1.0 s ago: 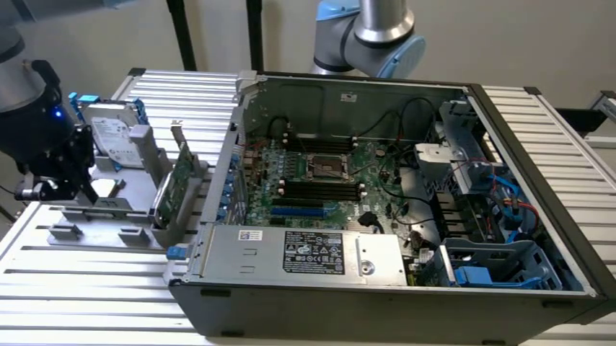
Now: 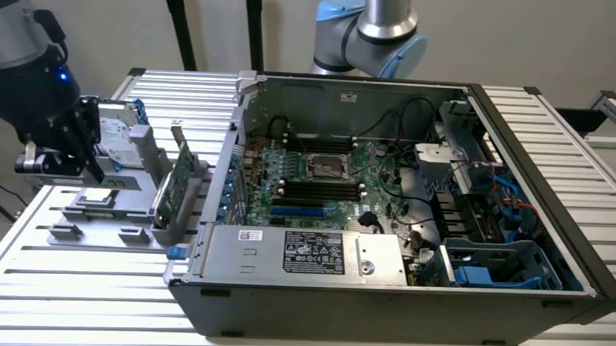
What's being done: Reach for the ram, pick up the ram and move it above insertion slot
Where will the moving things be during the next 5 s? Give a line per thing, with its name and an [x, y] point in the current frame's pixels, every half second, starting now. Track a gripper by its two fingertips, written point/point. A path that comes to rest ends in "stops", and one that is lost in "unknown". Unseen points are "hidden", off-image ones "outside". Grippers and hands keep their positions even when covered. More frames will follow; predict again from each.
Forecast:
green RAM stick: [89, 181] [91, 168] [95, 155] [100, 142] [119, 139] [138, 136] [157, 133] [177, 132] [198, 131] [218, 130] [235, 130]
gripper: [99, 182]/[98, 184] [104, 170]/[103, 172] [109, 157]/[108, 159] [118, 143]/[117, 145] [134, 135]/[133, 137] [155, 133]/[154, 135] [176, 133]/[175, 135] [196, 132]/[195, 134] [216, 131]/[216, 133] [235, 130]/[235, 133] [253, 130]/[253, 132]

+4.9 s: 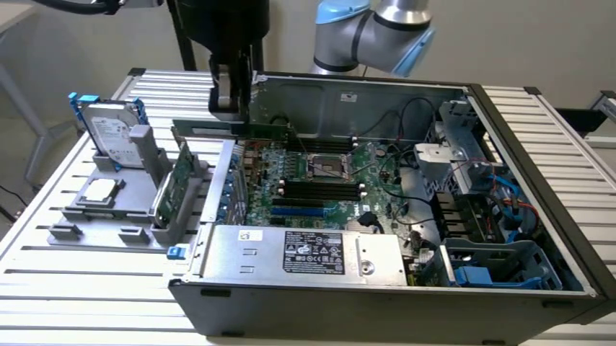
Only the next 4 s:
green RAM stick: [232, 130] [248, 130] [263, 131] [276, 133] [291, 134] [307, 134] [320, 132] [323, 129] [324, 127]
gripper: [250, 130]/[250, 132] [267, 131]/[267, 133] [282, 132]/[282, 134] [294, 134]/[294, 136] [308, 135]/[308, 137] [324, 135]/[324, 137] [336, 132]/[337, 134] [340, 128]/[340, 130] [340, 127]/[341, 129]

